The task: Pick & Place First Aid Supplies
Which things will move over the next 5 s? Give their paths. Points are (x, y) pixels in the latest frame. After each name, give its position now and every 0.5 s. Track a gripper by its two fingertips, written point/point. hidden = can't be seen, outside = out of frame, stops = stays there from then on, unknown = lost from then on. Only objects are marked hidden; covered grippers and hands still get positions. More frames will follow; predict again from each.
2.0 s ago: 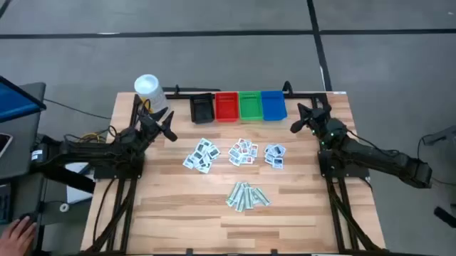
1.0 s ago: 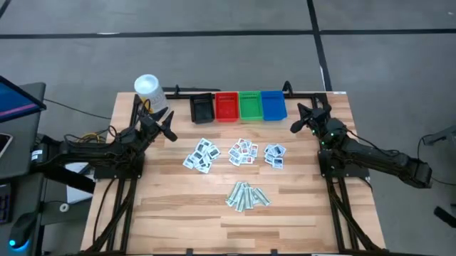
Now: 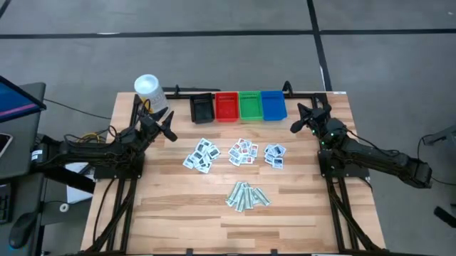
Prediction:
robot's left gripper: (168, 107)/(174, 111) (168, 107)/(174, 111) (174, 111)/(177, 114) (192, 139)/(193, 143) (191, 140)/(193, 145) (193, 139)/(195, 144) (196, 143)/(198, 149) (208, 150)/(209, 154) (207, 146)/(209, 150) stops
robot's right gripper: (299, 103)/(299, 103) (300, 102)/(300, 102) (294, 106)/(294, 106) (288, 112)/(288, 112) (278, 151)/(278, 151) (276, 147)/(276, 147) (273, 145)/(273, 145) (270, 147)/(271, 143) (261, 147)/(261, 142) (261, 146)/(262, 141) (272, 148)/(272, 143)

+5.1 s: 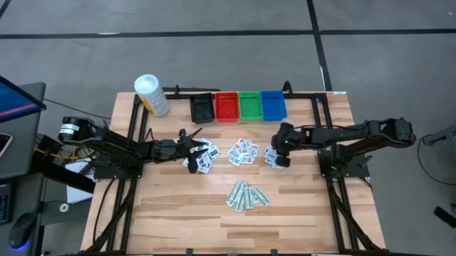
blue-and-white wipe packet: (275, 151) (275, 151) (275, 151) hidden hidden hidden hidden hidden hidden (271, 102) (273, 101)
robot's right gripper: (273, 149)/(273, 144) (276, 156)/(277, 151) (277, 157)/(277, 152) (277, 158)/(277, 153) (277, 157)/(277, 154) (277, 155)/(277, 155) (274, 155)/(274, 155) (272, 153)/(272, 153) (268, 137)/(268, 137) (273, 111)/(273, 111) (276, 105)/(276, 105)

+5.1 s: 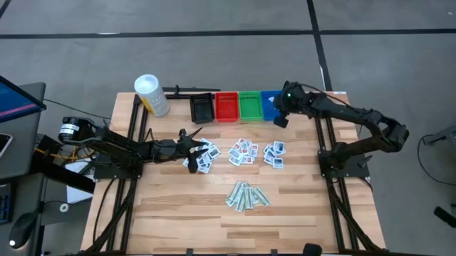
robot's right gripper: (275, 105)/(275, 105) (275, 105)/(275, 105) (275, 107)/(275, 107) (274, 104)/(274, 104) (271, 107)/(271, 107) (270, 107)/(271, 106) (269, 133)/(269, 132) (270, 155)/(270, 154) (272, 149)/(273, 145) (281, 143)/(284, 138) (280, 142)/(284, 137)

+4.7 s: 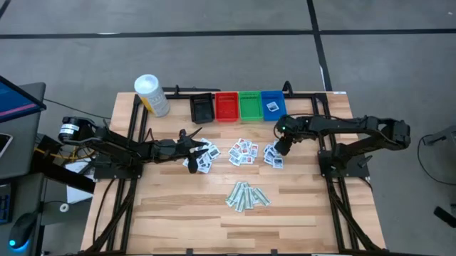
robot's right gripper: (281, 141)/(284, 136) (281, 141)/(285, 136) (282, 144)/(286, 140) (280, 144)/(283, 140) (280, 145)/(283, 141) (280, 148)/(282, 144) (281, 146)/(282, 144) (282, 144)/(282, 144) (280, 142)/(280, 142) (276, 136)/(276, 136) (276, 132)/(276, 132)

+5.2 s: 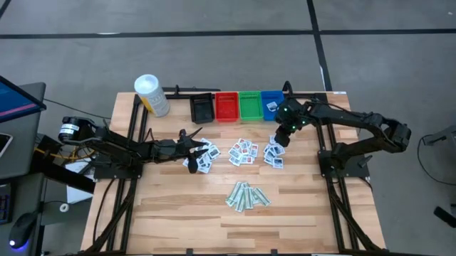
robot's right gripper: (275, 133)/(276, 132) (272, 141)/(273, 135) (270, 144)/(272, 137) (270, 145)/(272, 139) (270, 143)/(271, 137) (270, 142)/(271, 138) (271, 138)/(271, 137) (276, 137)/(279, 133) stops

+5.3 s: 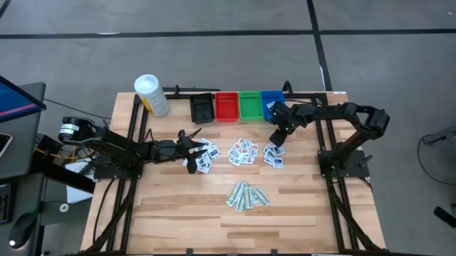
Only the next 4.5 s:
blue-and-white wipe packet: hidden hidden hidden hidden (275, 122) (270, 108) (272, 108) (271, 113) stops
robot's right gripper: (278, 139)/(280, 136) (279, 138)/(281, 136) (280, 137)/(281, 135) (281, 135)/(281, 135) (276, 121)/(276, 121) (274, 108)/(274, 108) (276, 109)/(276, 109) (272, 112)/(273, 111) (271, 111)/(274, 107) (272, 132)/(273, 127)

